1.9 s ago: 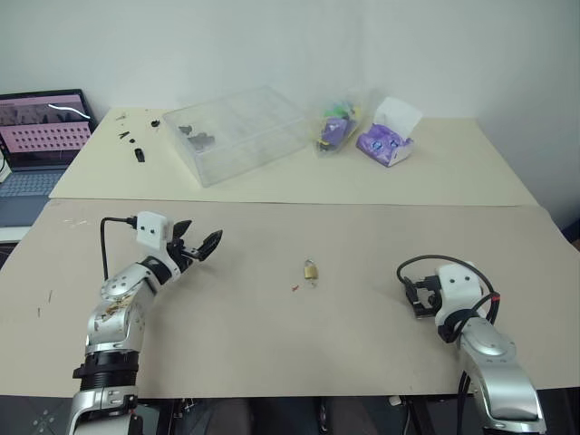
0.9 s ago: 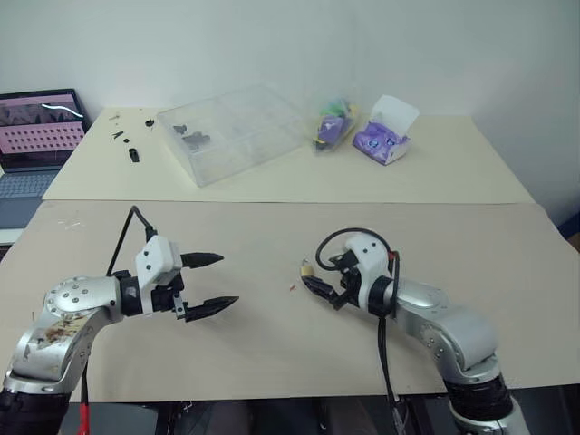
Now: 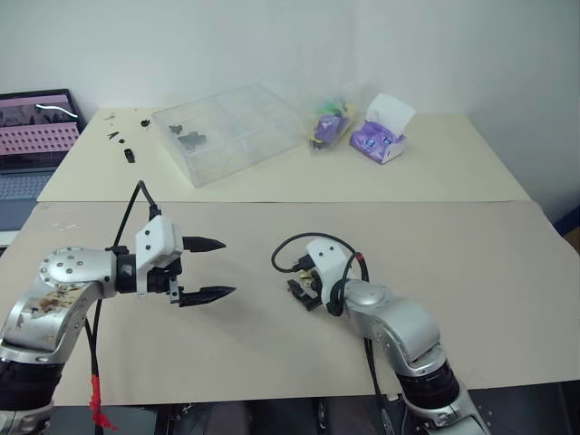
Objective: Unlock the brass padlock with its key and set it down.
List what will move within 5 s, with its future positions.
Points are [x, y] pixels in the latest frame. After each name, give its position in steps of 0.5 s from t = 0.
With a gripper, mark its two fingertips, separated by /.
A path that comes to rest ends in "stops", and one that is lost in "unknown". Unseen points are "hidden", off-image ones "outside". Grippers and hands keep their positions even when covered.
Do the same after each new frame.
brass padlock: [305, 274] [308, 268] [309, 267] [275, 287] [241, 299] [231, 301] [230, 301] [232, 300] [236, 299] stops
left gripper: [227, 246]/[237, 288] [227, 245]/[237, 286] [232, 242]/[245, 283] [234, 234]/[247, 276] [227, 234]/[240, 276] [224, 235]/[237, 277] [222, 254]/[229, 298] [225, 269]/[228, 311] [234, 278]/[234, 314] [244, 287]/[244, 314] [247, 295]/[248, 313]
right gripper: [314, 266]/[288, 281] [314, 268]/[303, 272] [312, 266]/[302, 269] [279, 282]/[275, 292] [245, 292]/[244, 305] [243, 281]/[238, 313] [282, 270]/[275, 300] [336, 254]/[320, 275] [368, 240]/[346, 257] [375, 239]/[351, 255] [363, 250]/[341, 270]

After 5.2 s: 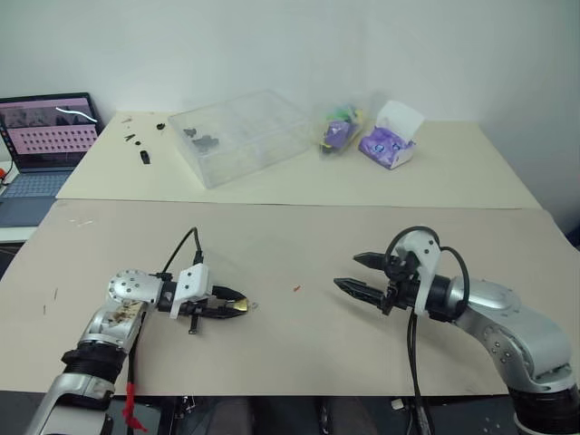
brass padlock: [237, 304] [234, 289] [243, 277] [255, 268] [260, 269] stops
small silver key: [253, 305] [251, 290] [260, 278] [271, 269] [277, 271] stops
left gripper: [246, 298]/[247, 312] [246, 282]/[245, 297] [254, 270]/[254, 285] [266, 262]/[265, 277] [271, 263]/[271, 279] stops
right gripper: [353, 257]/[333, 280] [337, 259]/[322, 287] [328, 254]/[324, 287] [297, 252]/[297, 279] [287, 253]/[286, 275] [282, 262]/[281, 275] [277, 271]/[277, 275] [277, 269]/[276, 274] [276, 267]/[275, 272] [275, 266]/[274, 270] [277, 262]/[276, 272]

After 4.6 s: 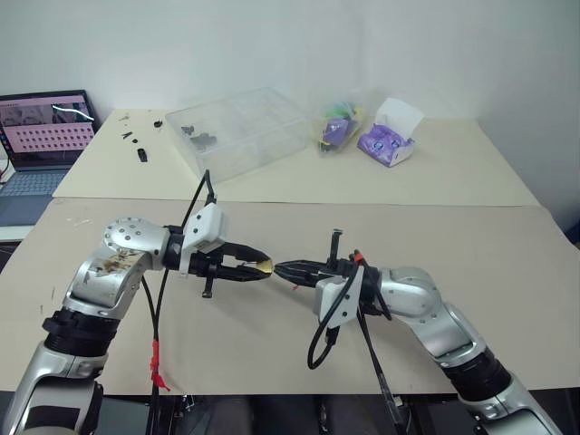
brass padlock: [259, 266] [260, 267] [261, 268] [261, 269] [261, 269] [259, 267] [259, 264] [263, 261] [265, 259] [267, 257] [268, 252]
left gripper: [271, 259]/[271, 275] [272, 261]/[272, 277] [273, 262]/[273, 278] [273, 261]/[273, 279] [273, 261]/[273, 279] [274, 259]/[273, 281] [274, 249]/[273, 281] [252, 207]/[256, 238] [256, 225]/[258, 244] [259, 242]/[259, 250] [262, 248]/[261, 251]
right gripper: [275, 266]/[274, 270] [278, 261]/[277, 272] [275, 260]/[275, 275] [270, 262]/[272, 276] [266, 264]/[269, 276] [266, 264]/[268, 273] [266, 261]/[268, 270] [271, 259]/[272, 268] [273, 257]/[274, 266] [274, 255]/[275, 264] [275, 250]/[275, 259]

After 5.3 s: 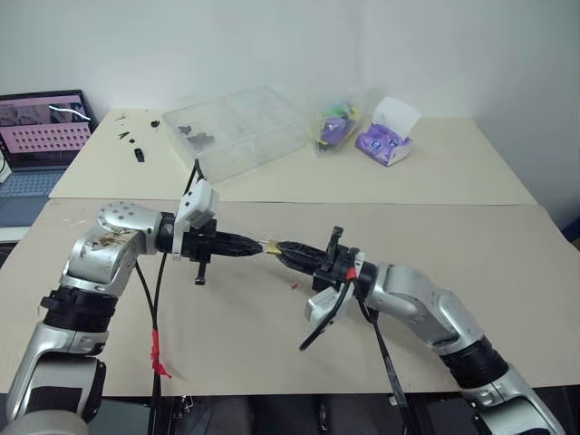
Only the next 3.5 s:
brass padlock: [268, 247] [266, 239] [265, 244] [266, 247] [274, 264] [283, 287] [283, 291] [285, 296]
left gripper: [263, 247]/[262, 250] [264, 246]/[263, 248] [264, 242]/[263, 246] [265, 240]/[264, 244] [253, 257]/[252, 261] [239, 279]/[238, 282] [232, 290]/[231, 292] [233, 293]/[232, 296]
right gripper: [275, 245]/[275, 254] [274, 237]/[274, 247] [272, 241]/[271, 252] [273, 246]/[271, 256] [280, 262]/[278, 273] [287, 285]/[286, 295] [288, 288]/[286, 298] [287, 277]/[288, 308]

